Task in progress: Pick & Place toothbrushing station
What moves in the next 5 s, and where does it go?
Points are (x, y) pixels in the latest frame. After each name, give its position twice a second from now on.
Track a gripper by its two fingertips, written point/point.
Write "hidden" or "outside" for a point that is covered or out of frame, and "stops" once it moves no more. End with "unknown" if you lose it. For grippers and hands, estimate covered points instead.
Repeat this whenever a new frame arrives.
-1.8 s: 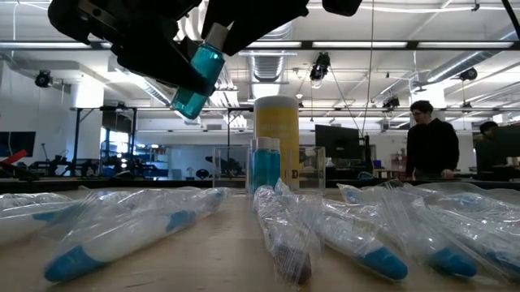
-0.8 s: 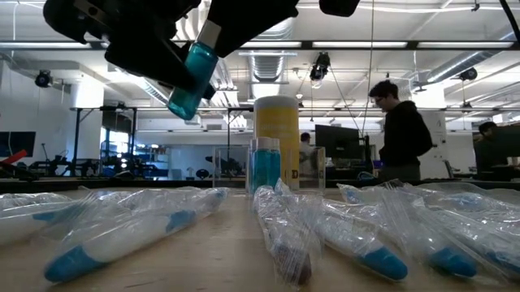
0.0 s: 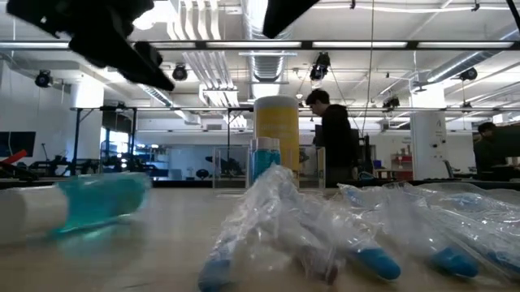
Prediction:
small blue mouthwash bottle: (71, 208) (57, 214) (54, 216) (54, 216) (54, 216) (64, 216) (74, 217) (96, 189) (139, 119) (183, 58) (238, 31)
wrapped blue and white toothbrush: (243, 226) (240, 226) (240, 226) (240, 226) (240, 226) (237, 225) (234, 223) (231, 223) (227, 223) stops
robot's left gripper: (172, 87)/(154, 73) (148, 112)/(135, 102) (156, 62)/(156, 62) (153, 39)/(153, 39) (147, 65)/(147, 64) (148, 65)/(147, 64) (147, 65)/(147, 64) (146, 64)/(145, 62) (145, 65)/(144, 63) (144, 66)/(143, 65) (141, 68)/(140, 67)
robot's right gripper: (269, 40)/(269, 40) (228, 62)/(228, 62) (199, 50)/(173, 42) (161, 152)/(118, 131) (123, 172)/(73, 145) (107, 173)/(42, 134) (129, 221)/(74, 195) (174, 220)/(157, 216) (192, 187)/(179, 187) (214, 65)/(205, 70) (250, 53)/(244, 57)

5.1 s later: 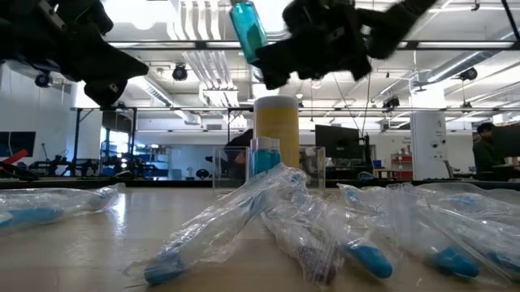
small blue mouthwash bottle: (249, 26) (276, 44) (277, 47) (277, 46) (278, 45) (279, 45) (276, 65) (274, 85) (278, 115) (278, 123) (278, 125)
robot's left gripper: (146, 67)/(145, 66) (205, 45)/(205, 43) (254, 24)/(262, 12) (265, 27)/(272, 14) (274, 24)/(278, 14) (276, 20)/(278, 15) (265, 11)/(267, 6) (271, 59)/(273, 54) (280, 98)/(284, 95) (277, 108)/(282, 106) (272, 111)/(277, 109)
robot's right gripper: (257, 51)/(252, 54) (281, 67)/(278, 72) (282, 71)/(279, 75) (282, 68)/(278, 73) (282, 68)/(278, 73) (282, 69)/(278, 74) (292, 86)/(279, 104) (335, 64)/(324, 74) (363, 63)/(363, 63) stops

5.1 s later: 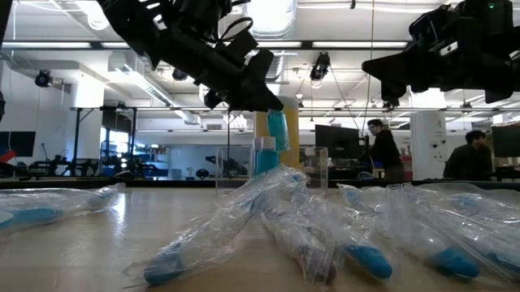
small blue mouthwash bottle: (278, 125) (281, 135) (281, 151) (283, 160) (285, 162) stops
robot's left gripper: (276, 111)/(281, 109) (279, 121)/(283, 120) (281, 129)/(284, 129) (287, 140)/(290, 140) (282, 122)/(292, 119) (212, 75)/(213, 68) (174, 112)/(174, 111) (184, 150)/(184, 150) (212, 163)/(212, 163) (220, 163)/(220, 163) (201, 129)/(201, 128)
robot's right gripper: (362, 65)/(362, 65) (362, 65)/(362, 66) (362, 66)/(362, 66) (362, 66)/(362, 67) (362, 67)/(362, 67) (359, 83)/(359, 83) (353, 124)/(353, 124) (338, 154)/(338, 154) (323, 160)/(323, 161) (319, 164)/(319, 164) (335, 115)/(335, 115)

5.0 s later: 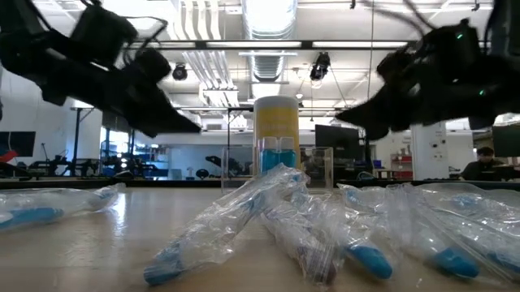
wrapped blue and white toothbrush: (50, 208) (50, 208) (50, 208) (50, 208) (50, 208) (50, 208) (50, 208) (50, 208) (53, 208) (58, 208) (80, 206)
robot's left gripper: (201, 129)/(201, 128) (166, 90)/(166, 89) (148, 51)/(148, 51) (144, 57)/(144, 57) (146, 67)/(145, 66) (154, 34)/(153, 34) (117, 66)/(118, 63) (61, 156)/(75, 143) (70, 200)/(84, 198) (94, 214)/(104, 219) (139, 185)/(139, 185)
robot's right gripper: (335, 115)/(335, 115) (366, 89)/(366, 89) (401, 47)/(401, 47) (403, 65)/(403, 65) (402, 66)/(402, 66) (403, 60)/(403, 60) (403, 60)/(403, 60) (404, 54)/(403, 54) stops

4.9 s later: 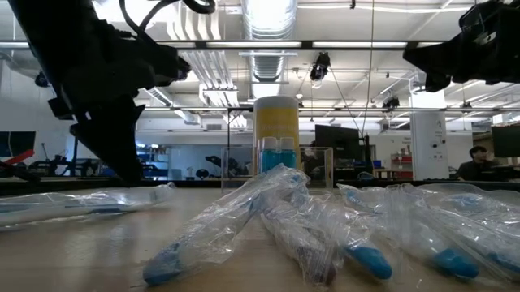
wrapped blue and white toothbrush: (80, 206) (80, 206) (80, 207) (91, 208) (93, 208) (95, 208) (131, 166) (188, 95) (225, 60) (234, 98) (246, 127)
robot's left gripper: (137, 186)/(138, 186) (139, 187)/(142, 187) (144, 207)/(155, 210) (175, 202)/(181, 206) (184, 175)/(197, 175) (171, 211)/(184, 219) (177, 230)/(179, 233) (225, 90)/(225, 90) (226, 10)/(226, 10) (239, 65)/(239, 65) (253, 99)/(253, 99)
robot's right gripper: (403, 55)/(403, 55) (403, 56)/(403, 56) (403, 58)/(403, 58) (401, 63)/(401, 63) (401, 65)/(401, 65) (401, 67)/(401, 67) (400, 68)/(400, 68) stops

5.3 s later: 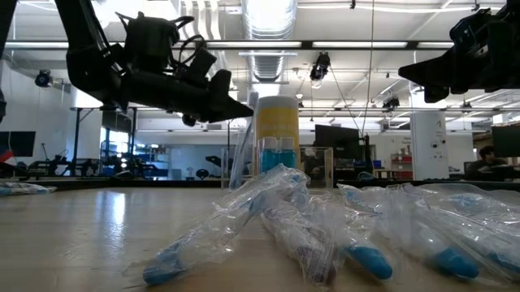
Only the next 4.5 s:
wrapped blue and white toothbrush: (244, 141) (252, 150) stops
wrapped blue and white toothbrush: (20, 189) (20, 189) (20, 189) (20, 189) (20, 189) (20, 189) (20, 189) (20, 190) (41, 194) (44, 198)
robot's left gripper: (252, 113)/(252, 113) (251, 116)/(255, 111) (182, 99)/(185, 82) (33, 141)/(41, 139) outside outside outside outside outside (36, 186)/(34, 186)

